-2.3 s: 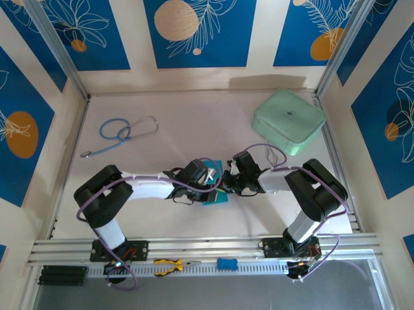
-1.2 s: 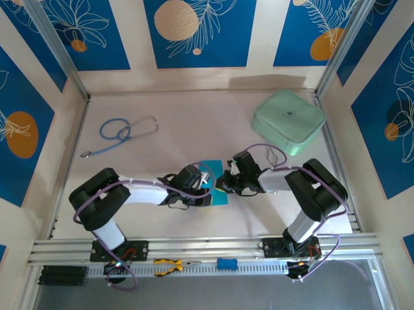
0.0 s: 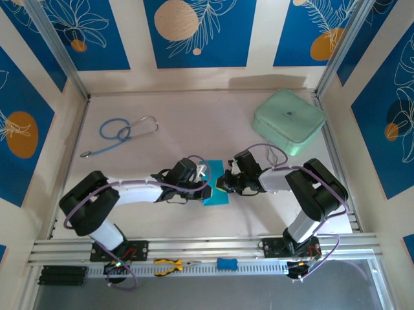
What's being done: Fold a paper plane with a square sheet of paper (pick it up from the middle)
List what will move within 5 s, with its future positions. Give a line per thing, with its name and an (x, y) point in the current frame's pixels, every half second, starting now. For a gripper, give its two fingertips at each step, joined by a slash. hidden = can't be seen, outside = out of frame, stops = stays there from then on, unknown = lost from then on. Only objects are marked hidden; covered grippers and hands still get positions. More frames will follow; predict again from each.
robot's left gripper: (210, 194)/(211, 194) (215, 193)/(216, 193) (214, 196)/(214, 196) (208, 200)/(208, 200) (203, 203)/(203, 203) (201, 199)/(202, 199) (208, 199)/(209, 199) (201, 205)/(202, 205) (210, 191)/(211, 191) (207, 195)/(207, 195) (207, 195)/(207, 195)

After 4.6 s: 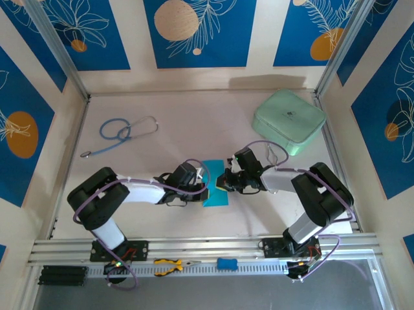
robot's left gripper: (207, 195)/(207, 195) (207, 195)/(207, 195) (207, 195)/(207, 195) (207, 195)/(207, 195) (207, 195)/(208, 195) (212, 188)/(212, 188) (215, 195)/(216, 195) (213, 197)/(214, 197) (213, 197)/(214, 197) (213, 197)/(214, 197) (204, 204)/(205, 204)
robot's right gripper: (216, 186)/(217, 186) (214, 193)/(214, 193) (221, 186)/(221, 186) (223, 178)/(224, 178) (225, 183)/(225, 183) (225, 183)/(225, 183) (224, 183)/(225, 183) (224, 184)/(224, 184) (215, 181)/(215, 181) (218, 186)/(218, 186) (218, 186)/(219, 186)

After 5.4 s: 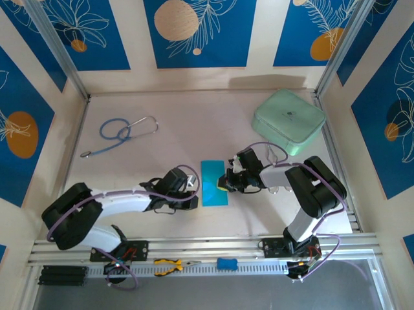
robot's left gripper: (197, 204)/(198, 204) (209, 187)/(210, 187) (212, 185)/(213, 185) (210, 189)/(211, 189) (212, 190)/(212, 190) (212, 189)/(213, 189) (212, 190)/(213, 190) (212, 190)/(213, 190) (212, 190)/(213, 190) (212, 190)/(213, 190) (209, 188)/(213, 189)
robot's right gripper: (218, 186)/(218, 186) (223, 180)/(225, 182) (228, 192)/(231, 194) (225, 196)/(229, 199) (223, 201)/(228, 204) (218, 194)/(226, 198) (219, 187)/(227, 192) (220, 186)/(225, 189) (220, 186)/(224, 188) stops

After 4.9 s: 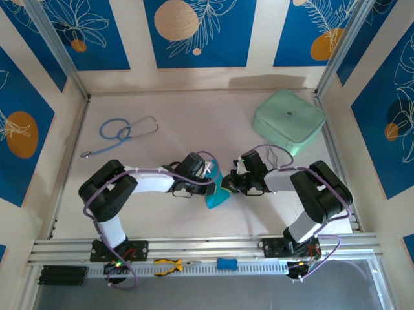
turquoise paper sheet: (212, 183) (220, 176) (228, 174) (222, 177) (214, 181) stops
robot's left gripper: (211, 190)/(214, 190) (201, 177)/(208, 178) (180, 169)/(188, 169) (144, 171)/(153, 168) (145, 174)/(154, 171) (156, 177)/(166, 175) (168, 178)/(179, 176) (175, 179)/(185, 178) (190, 185)/(198, 183) (199, 188)/(205, 186) (202, 187)/(205, 186)
robot's right gripper: (221, 186)/(222, 186) (226, 178)/(226, 178) (238, 166)/(238, 166) (219, 181)/(220, 180) (205, 188)/(210, 185) (210, 177)/(217, 177) (219, 180)/(221, 181) (219, 188)/(220, 189) stops

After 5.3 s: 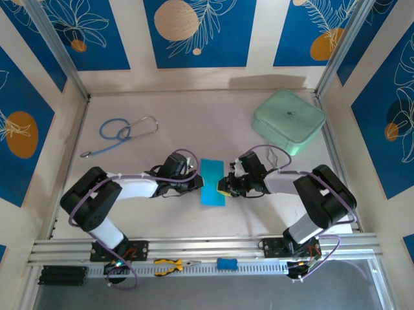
turquoise paper sheet: (212, 182) (209, 182) (208, 182) (208, 182) (208, 182) (207, 182) (204, 184) (202, 189) (202, 192) stops
robot's left gripper: (203, 184)/(203, 184) (200, 182)/(200, 181) (199, 182)/(199, 182) (199, 182)/(199, 182) (199, 182)/(199, 182) (199, 182)/(199, 182) (185, 175)/(193, 171) (189, 170)/(193, 168) (198, 171)/(200, 170) (198, 177)/(199, 177) (198, 177)/(200, 177)
robot's right gripper: (217, 189)/(220, 191) (206, 194)/(214, 190) (196, 207)/(203, 194) (198, 201)/(202, 194) (200, 198)/(202, 194) (201, 197)/(203, 195) (202, 195)/(202, 195) (200, 201)/(201, 201) stops

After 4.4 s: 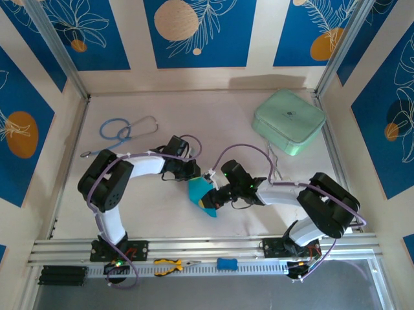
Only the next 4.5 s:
robot's right gripper: (200, 203)/(201, 203) (200, 202)/(201, 202) (202, 200)/(202, 199) (205, 201)/(206, 201) (206, 201)/(206, 201) (206, 201)/(206, 201) (208, 198)/(208, 198) stops

